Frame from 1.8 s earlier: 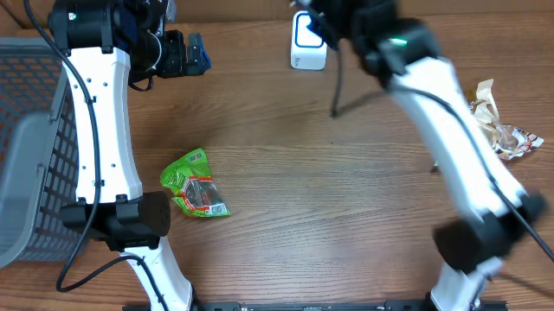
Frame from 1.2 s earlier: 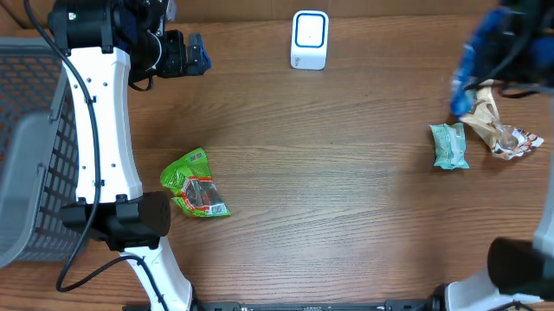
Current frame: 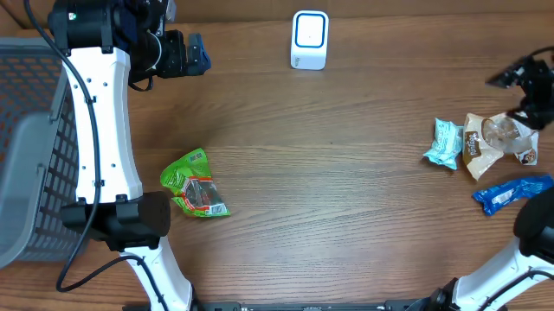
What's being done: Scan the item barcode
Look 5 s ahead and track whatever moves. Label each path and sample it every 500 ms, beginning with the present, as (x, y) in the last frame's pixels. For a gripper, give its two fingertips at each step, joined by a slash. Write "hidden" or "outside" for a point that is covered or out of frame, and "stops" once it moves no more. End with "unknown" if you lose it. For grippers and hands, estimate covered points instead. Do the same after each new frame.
green Haribo candy bag: (194, 183) (194, 183) (194, 183) (196, 183) (216, 175) (264, 141) (264, 136) (264, 135) (269, 137) (274, 142) (272, 146)
robot's right gripper: (478, 77)/(500, 108) (306, 96)/(335, 98) (215, 161)/(245, 153) (189, 196)/(216, 180) (223, 181)/(225, 181) (266, 141)/(280, 146) (271, 112)/(299, 107) (253, 124)/(268, 96) (271, 123)/(279, 112) (272, 144)/(288, 148) (273, 112)/(302, 105)

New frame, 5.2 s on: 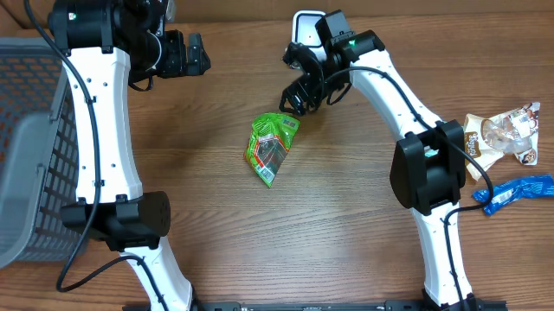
green Haribo candy bag: (271, 147) (271, 147) (274, 155) (276, 163) (284, 160) (299, 142) (315, 125) (343, 77) (345, 70) (329, 44) hidden
robot's right gripper: (281, 108)/(301, 86) (267, 122)/(277, 94) (266, 130)/(275, 114) (283, 152)/(291, 150) (267, 162)/(296, 155) (283, 162)/(283, 162) (321, 136)/(321, 136) (358, 77)/(358, 77) (358, 72)/(358, 72) (350, 51)/(350, 51) outside

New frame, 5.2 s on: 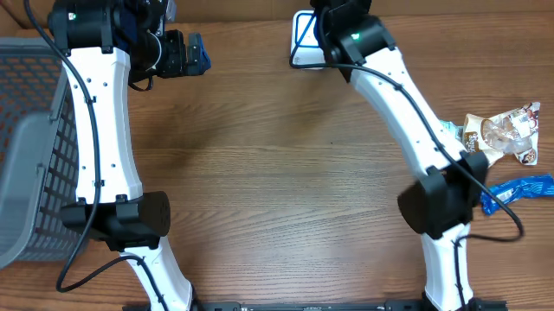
green Haribo candy bag: hidden hidden hidden hidden (284, 2) (280, 4) (305, 7) (313, 15) (307, 22) (308, 10) (304, 2)
robot's right gripper: outside outside outside outside outside outside outside outside (307, 10)/(307, 10) outside outside

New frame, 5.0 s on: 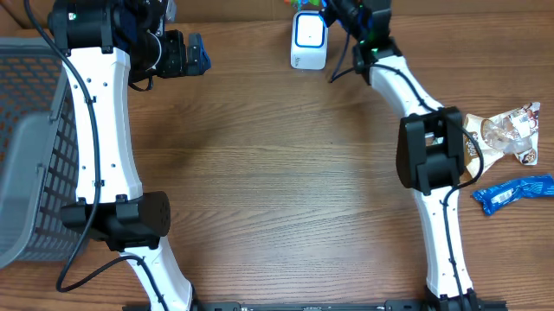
green Haribo candy bag: (304, 2) (307, 1) (310, 4) (358, 18) (475, 77) (512, 140) (514, 158) stops
beige and brown snack pouch: (500, 139) (500, 139) (500, 139) (500, 139) (500, 139) (498, 136) (494, 115) (492, 105) stops
robot's right gripper: outside outside outside outside (520, 87)/(520, 87) (523, 120)/(538, 135) (494, 69)/(519, 98) (503, 103)/outside (522, 156)/outside (505, 90)/outside (447, 138)/(501, 139)

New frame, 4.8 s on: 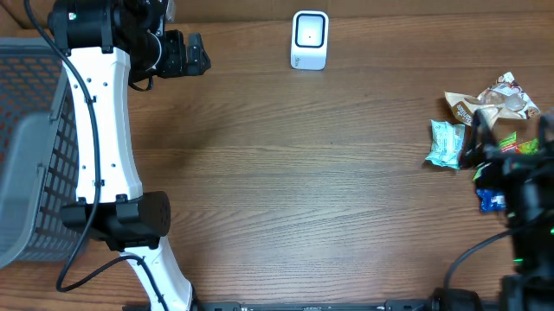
robot's left gripper: (163, 72)/(207, 65) (163, 72)/(207, 65) (163, 72)/(207, 65) (163, 72)/(207, 65) (163, 72)/(207, 65) (163, 72)/(207, 65) (181, 53)/(230, 56) (167, 147)/(211, 148) (159, 169)/(207, 172) (165, 180)/(212, 185) (166, 180)/(212, 185)
robot's right gripper: (475, 112)/(537, 116) (424, 165)/(473, 164) (419, 173)/(465, 173) stops

